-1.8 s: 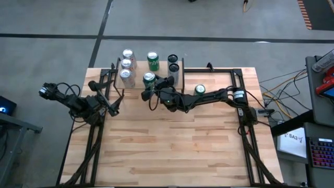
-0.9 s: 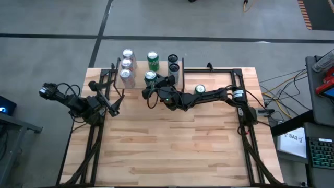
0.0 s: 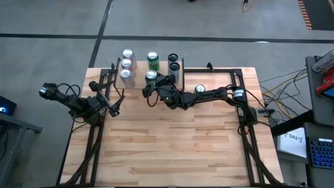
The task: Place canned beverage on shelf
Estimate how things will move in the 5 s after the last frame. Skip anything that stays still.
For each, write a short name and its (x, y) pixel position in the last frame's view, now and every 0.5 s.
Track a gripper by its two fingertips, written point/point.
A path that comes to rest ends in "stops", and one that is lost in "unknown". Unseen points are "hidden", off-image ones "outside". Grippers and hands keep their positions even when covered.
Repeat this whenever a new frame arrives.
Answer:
green soda can: (152, 80) (152, 80) (152, 80) (152, 80) (152, 80) (152, 80) (152, 79) (152, 77) (152, 75) stops
robot's right gripper: (146, 77)/(157, 72) (146, 76)/(157, 71) (146, 76)/(156, 71) (143, 71)/(154, 66) (139, 79)/(148, 70) (150, 93)/(152, 86) (149, 88)/(149, 88) (151, 82)/(151, 82) (150, 76)/(150, 76) (145, 76)/(145, 76) (147, 72)/(147, 72)

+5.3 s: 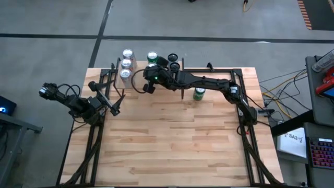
robot's left gripper: (114, 81)/(125, 94) (114, 81)/(125, 93) (114, 81)/(125, 93) (114, 81)/(125, 93) (114, 81)/(125, 93) (116, 83)/(126, 96) (120, 85)/(130, 99) stops
robot's right gripper: (147, 70)/(147, 70) (150, 75)/(150, 75) (154, 73)/(154, 73) (153, 72)/(153, 72) (153, 69)/(153, 69) (151, 74)/(151, 74) (168, 56)/(168, 56) (173, 55)/(173, 55) (173, 56)/(173, 56) (175, 55)/(175, 55) (171, 56)/(171, 56)

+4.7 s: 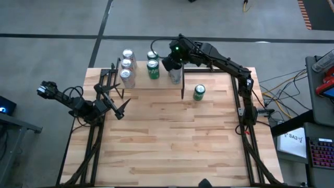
robot's left gripper: (120, 84)/(130, 98) (120, 84)/(130, 98) (120, 85)/(130, 98) (126, 89)/(134, 103) (139, 97)/(144, 104) (143, 101)/(144, 102) stops
robot's right gripper: (172, 55)/(172, 55) (171, 56)/(171, 56) (173, 56)/(173, 56) (174, 63)/(174, 63) (176, 69)/(176, 69) (175, 64)/(175, 64) (173, 68)/(173, 68) (173, 71)/(173, 71) (176, 70)/(176, 70) (170, 69)/(170, 69) (173, 70)/(173, 70)

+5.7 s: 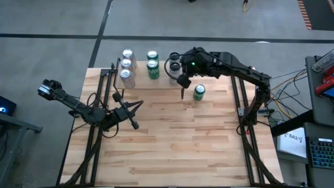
robot's left gripper: (143, 101)/(143, 101) (134, 97)/(134, 97) (129, 95)/(129, 95) stops
robot's right gripper: (181, 67)/(181, 67) (198, 85)/(198, 85) (205, 92)/(205, 92) (196, 89)/(196, 89) (194, 90)/(194, 90) (194, 86)/(197, 84) (192, 94)/(199, 86) (193, 94)/(200, 86) (195, 94)/(202, 86) (194, 94)/(202, 86) (196, 91)/(203, 83)

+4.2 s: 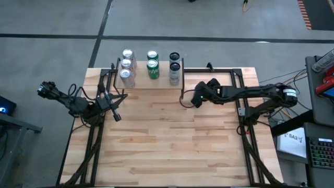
green soda can: hidden hidden (200, 92) hidden hidden hidden (186, 103) (169, 109) (152, 110) (146, 103) (146, 99)
robot's left gripper: (128, 94)/(128, 94) (128, 94)/(128, 94) (128, 94)/(128, 94) (128, 94)/(128, 94) (128, 94)/(128, 94) (128, 94)/(128, 94) (128, 94)/(128, 94) (128, 94)/(128, 94) (127, 94)/(127, 94) (127, 95)/(127, 95) (133, 100)/(135, 107)
robot's right gripper: (194, 94)/(202, 87) (195, 93)/(202, 86) (197, 92)/(205, 84) (197, 94)/(205, 86) (196, 94)/(203, 88) (194, 92)/(201, 85) (187, 100)/(194, 92) (166, 113)/(171, 103) (151, 116)/(156, 105) (144, 105)/(149, 94) (144, 103)/(150, 91)

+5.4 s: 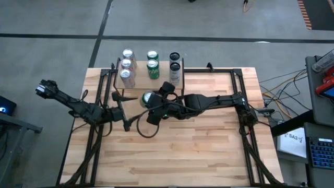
green soda can: (148, 99) (145, 104) (142, 105) (142, 107) (130, 114) (123, 117) (125, 116) (129, 115) (133, 114) (136, 113) (138, 112)
robot's left gripper: (137, 99)/(142, 113) (141, 97)/(147, 112) (145, 97)/(150, 111) (146, 100)/(149, 112) (138, 106)/(139, 119) (132, 111)/(131, 124) (133, 109)/(133, 122) (137, 106)/(139, 118) (140, 106)/(142, 118) (143, 105)/(146, 117) (146, 104)/(149, 117)
robot's right gripper: (147, 103)/(152, 92) (144, 108)/(149, 96) (142, 110)/(147, 98) (141, 112)/(147, 97) (142, 123)/(144, 106) (138, 129)/(139, 112) (144, 124)/(148, 107) (143, 124)/(146, 107) (142, 121)/(144, 104) (138, 121)/(140, 104) (136, 118)/(138, 101)

